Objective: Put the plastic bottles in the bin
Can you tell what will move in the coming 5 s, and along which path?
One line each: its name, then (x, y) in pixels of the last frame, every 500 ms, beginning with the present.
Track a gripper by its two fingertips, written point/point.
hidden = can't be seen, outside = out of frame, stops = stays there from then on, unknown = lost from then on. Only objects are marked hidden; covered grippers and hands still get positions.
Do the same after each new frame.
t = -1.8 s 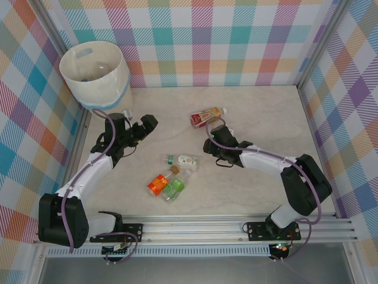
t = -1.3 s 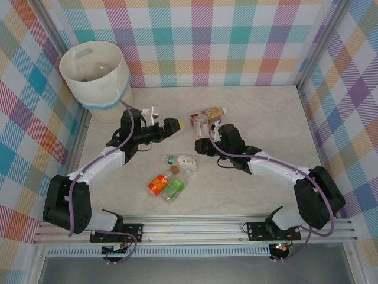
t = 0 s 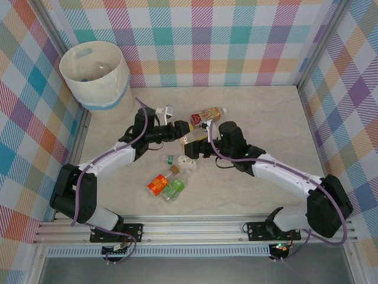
clear bottle with orange and white label: (184, 140) (173, 132) (153, 110) (141, 91) (94, 63) (96, 65) (99, 67) (103, 70) (103, 70) hidden hidden
tea bottle with red and gold label: (207, 117) (207, 117) (207, 117) (207, 117) (207, 117) (207, 117) (207, 117) (207, 117) (203, 110) (180, 79) (156, 48)
robot's left gripper: (186, 131)/(192, 128) (174, 126)/(181, 123) (144, 101)/(154, 97) (105, 72)/(117, 66) (77, 56)/(89, 49) (66, 50)/(78, 42) (84, 58)/(105, 49) (187, 87)/(202, 97) (193, 112)/(204, 123) (192, 116)/(199, 123) (152, 60)/(165, 67)
robot's right gripper: (183, 147)/(195, 142) (197, 140)/(216, 134) (203, 138)/(223, 135) (201, 138)/(221, 136) (199, 138)/(218, 137) (198, 138)/(217, 138) (200, 137)/(220, 138) (218, 134)/(236, 142) (230, 140)/(248, 150) (231, 141)/(249, 151) (225, 140)/(243, 148)

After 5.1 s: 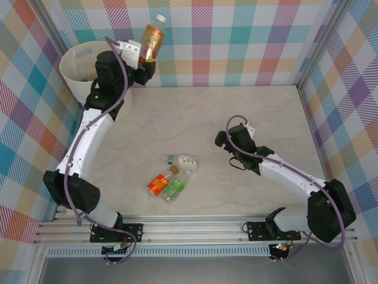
tea bottle with red and gold label: (151, 41) (112, 53) (88, 64) hidden (83, 74) (82, 75) (82, 75) (82, 75) hidden hidden hidden
clear bottle with white label and green band: (181, 160) (181, 160) (181, 160) (181, 160) (181, 160) (180, 157) (176, 142) (170, 136) (146, 97) (115, 53) (101, 49)
robot's left gripper: (136, 55)/(151, 60) (80, 58)/(95, 55) (88, 62)/(110, 55) (106, 73)/(126, 64) (119, 105)/(135, 93) (135, 131)/(148, 118) (153, 136)/(162, 123) (161, 131)/(165, 124) (153, 98)/(157, 94) (91, 32)/(98, 27) (79, 39)/(89, 34)
robot's right gripper: (221, 137)/(240, 146) (217, 134)/(235, 143) (217, 135)/(235, 142) (195, 158)/(210, 149) (187, 167)/(195, 152) (186, 165)/(190, 155) (179, 151)/(185, 142) (170, 144)/(177, 137) (171, 138)/(184, 124) (187, 141)/(205, 132) (190, 140)/(209, 132)

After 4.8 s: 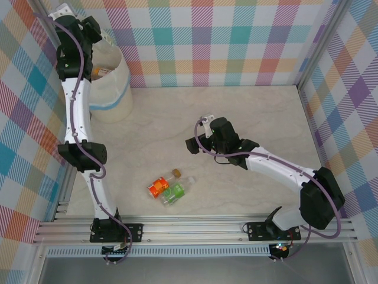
clear bottle with white label and green band: (101, 37) (101, 63) hidden (99, 69) (96, 70) stops
bottle with green label: (176, 191) (176, 191) (176, 191) (176, 191) (176, 190) (176, 185) (175, 180) (176, 180) (166, 149) (156, 115) (130, 84)
bottle with orange label and gold cap: (163, 184) (163, 184) (163, 184) (163, 184) (163, 184) hidden hidden (149, 158) (141, 154) (132, 149) (127, 147)
robot's left gripper: (80, 25)/(88, 21) (83, 51)/(100, 39) (137, 65)/(154, 56) (150, 112)/(171, 108) (150, 165)/(171, 168) (161, 180)/(179, 192) (155, 168)/(174, 178) (161, 176)/(180, 187) (165, 180)/(176, 187) (159, 136)/(170, 138) (111, 69)/(122, 65)
robot's right gripper: (189, 140)/(207, 132) (191, 139)/(210, 132) (196, 138)/(217, 134) (200, 137)/(220, 135) (201, 139)/(221, 137) (203, 141)/(224, 140) (203, 140)/(223, 140) (203, 140)/(223, 140) (204, 140)/(224, 140) (207, 136)/(227, 138) (209, 135)/(230, 137)

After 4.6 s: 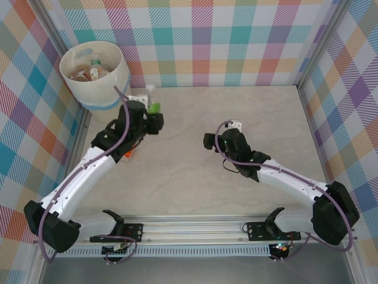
bottle with green label: (153, 106) (121, 76) (97, 54) (104, 62) (103, 60) (103, 58) (103, 58) (103, 58) hidden hidden (99, 58)
bottle with orange label and gold cap: (129, 148) (126, 147) (123, 146) (123, 146) (122, 146) (121, 146) (117, 120) (112, 86) (108, 44) (107, 41) (112, 64)
robot's left gripper: (148, 117)/(159, 117) (98, 52)/(108, 47) (81, 50)/(101, 42) (86, 62)/(109, 54) (114, 132)/(135, 125) (113, 152)/(132, 145) (121, 147)/(131, 143) (112, 99)/(122, 94) (105, 55)/(116, 52) (100, 55)/(117, 53) (95, 57)/(120, 54)
robot's right gripper: (208, 135)/(229, 137) (209, 135)/(230, 137) (211, 134)/(232, 135) (211, 134)/(231, 136) (210, 137)/(231, 139) (212, 137)/(233, 138) (215, 136)/(237, 137) (221, 131)/(243, 134) (225, 130)/(247, 134) (230, 132)/(252, 137) (255, 136)/(277, 141)

